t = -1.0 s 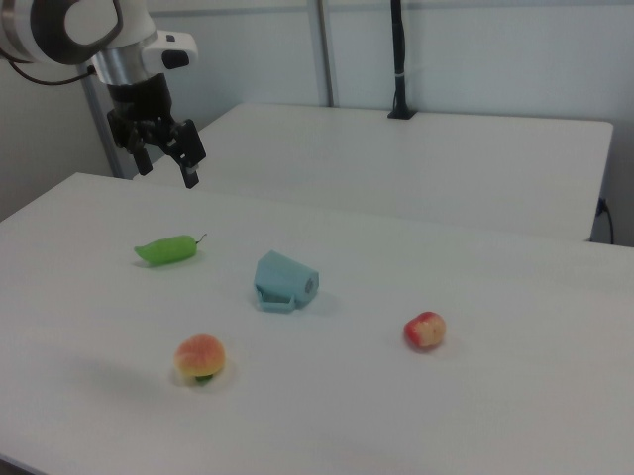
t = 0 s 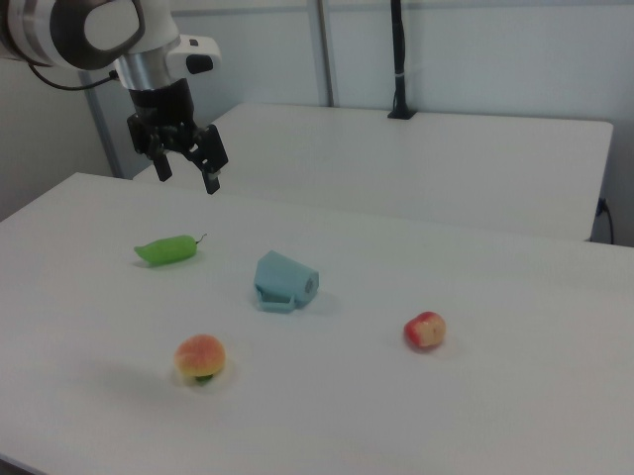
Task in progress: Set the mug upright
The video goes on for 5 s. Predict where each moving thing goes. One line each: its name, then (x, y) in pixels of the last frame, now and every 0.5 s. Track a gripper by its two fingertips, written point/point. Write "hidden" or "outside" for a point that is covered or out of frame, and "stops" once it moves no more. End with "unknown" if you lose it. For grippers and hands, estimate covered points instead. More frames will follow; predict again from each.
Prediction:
gripper: (213, 189)/(169, 178) (213, 189)/(169, 178) (213, 192)/(170, 182) (214, 192)/(171, 181) (241, 188)/(199, 187) (229, 190)/(196, 196) (245, 218)/(217, 224) (267, 243)/(243, 251) (292, 257)/(269, 268) (299, 269)/(286, 276) (298, 266)/(293, 268)

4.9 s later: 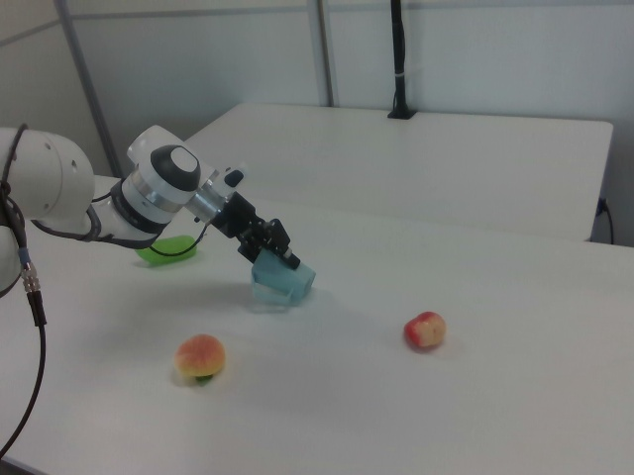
light blue mug: (282, 279) (272, 253) (261, 227) (258, 228) (255, 232) (257, 247) (280, 269) (286, 277) (286, 279) stops
gripper: (297, 266)/(291, 269) (292, 259)/(290, 259) (283, 228)/(280, 227) (279, 236)/(275, 235) (278, 235)/(274, 234) (280, 250)/(276, 250) (309, 277)/(304, 277) (310, 284)/(305, 284) (328, 268)/(292, 266) (312, 210)/(266, 203) (204, 168)/(164, 149)

